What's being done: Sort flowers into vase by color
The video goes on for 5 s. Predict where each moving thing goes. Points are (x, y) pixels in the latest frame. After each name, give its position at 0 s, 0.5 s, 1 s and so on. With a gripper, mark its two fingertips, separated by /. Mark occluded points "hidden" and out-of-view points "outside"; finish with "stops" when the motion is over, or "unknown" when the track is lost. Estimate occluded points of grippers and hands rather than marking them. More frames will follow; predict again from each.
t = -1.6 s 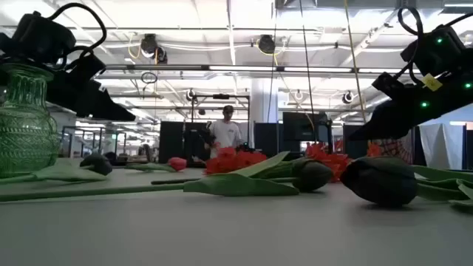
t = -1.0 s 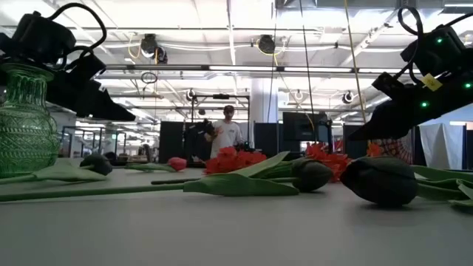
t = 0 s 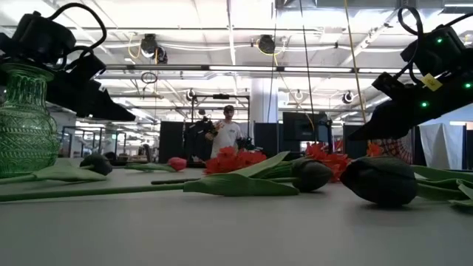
robot's left gripper: (131, 119)/(134, 120) (131, 119)/(134, 120) (131, 119)/(134, 120) (131, 119)/(134, 120) (131, 119)/(134, 120) (131, 119)/(134, 120) (131, 119)/(134, 120) (131, 119)/(134, 120) (133, 117)/(135, 113) (136, 86)/(139, 78) (153, 75)/(158, 66)

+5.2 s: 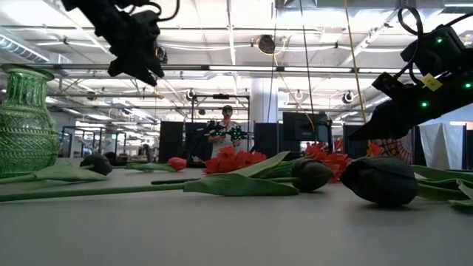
robot's left gripper: (154, 85)/(161, 77) (129, 115)/(136, 112) (128, 137)/(135, 138) (132, 153)/(140, 155) (133, 162)/(141, 165) (134, 160)/(142, 164) (131, 162)/(138, 166) (128, 163)/(137, 166) (128, 163)/(137, 166) (126, 168)/(135, 171) (127, 173)/(132, 175)

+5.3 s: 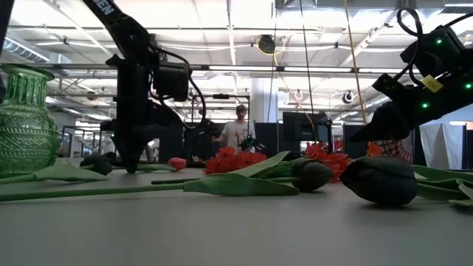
pink tulip: (146, 166) (142, 123) (133, 78) (97, 25) hidden hidden hidden hidden hidden hidden hidden
robot's left gripper: (128, 171)/(129, 171) (121, 143)/(121, 143) (124, 86)/(124, 86) (100, 35)/(99, 34) outside outside outside outside outside outside outside

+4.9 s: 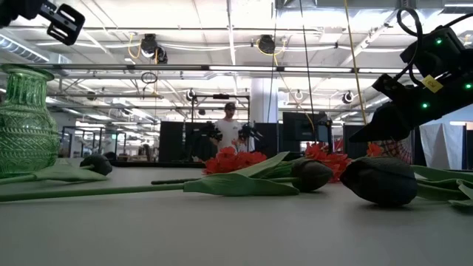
pink tulip: hidden hidden hidden hidden hidden hidden (3, 12) (23, 20) (36, 25) stops
robot's left gripper: outside outside outside outside outside outside outside (30, 24)/outside (72, 53)/(60, 36) (101, 65)/(100, 55) (104, 67)/(106, 59)

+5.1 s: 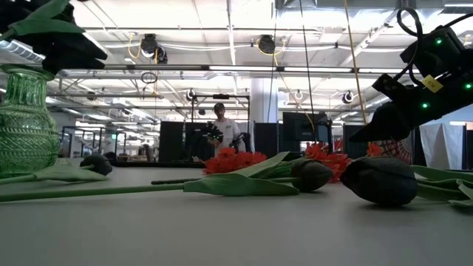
robot's right gripper: (349, 140)/(350, 139) (349, 140)/(350, 139) (347, 136)/(349, 138) (335, 111)/(337, 115) (330, 88)/(330, 95) (335, 58)/(334, 65) (382, 73)/(380, 83) (424, 97)/(420, 108) (459, 133)/(455, 143) (470, 166)/(465, 174) outside

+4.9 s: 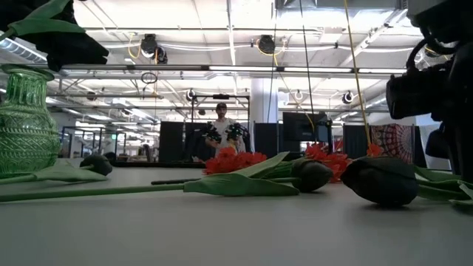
red tulip: (436, 177) (438, 179) (432, 159) (347, 91) (283, 45) (248, 36) (225, 42) (210, 45) (209, 39) (207, 33) (207, 32)
robot's left gripper: (106, 61)/(107, 55) (106, 61)/(107, 55) (106, 61)/(107, 55) (106, 61)/(107, 55) (111, 48)/(112, 42) (115, 23)/(116, 17) (130, 25)/(131, 19) (158, 31)/(161, 26) (182, 40)/(182, 35) (200, 40)/(198, 33) (206, 35)/(202, 27)
robot's right gripper: outside outside (472, 179)/(472, 179) (354, 97)/(354, 97) (261, 33)/(261, 33) (237, 14)/(237, 14) (209, 39)/(209, 39) (205, 25)/(205, 25) (205, 15)/(205, 15) (204, 10)/(204, 10) (204, 10)/(204, 10)

